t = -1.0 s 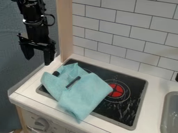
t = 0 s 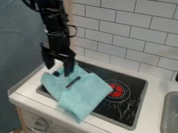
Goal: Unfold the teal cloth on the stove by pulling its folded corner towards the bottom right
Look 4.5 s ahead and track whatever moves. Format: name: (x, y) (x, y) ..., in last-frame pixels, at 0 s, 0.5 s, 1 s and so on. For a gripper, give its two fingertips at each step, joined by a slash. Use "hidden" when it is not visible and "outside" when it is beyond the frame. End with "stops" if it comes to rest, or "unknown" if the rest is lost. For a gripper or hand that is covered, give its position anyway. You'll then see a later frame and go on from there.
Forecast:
teal cloth: (77, 90) (77, 90) (77, 90) (78, 90) (78, 89) (79, 88) (80, 89) (83, 93) (85, 96) (86, 98)
black robot gripper: (49, 69)/(66, 76) (60, 77)/(76, 85) (69, 84)/(81, 90) (74, 87)/(81, 90) (76, 86)/(79, 87) (81, 80)/(85, 82) (95, 84)/(99, 85) (113, 98)/(117, 100) (120, 107)/(124, 110) (116, 102)/(130, 113)

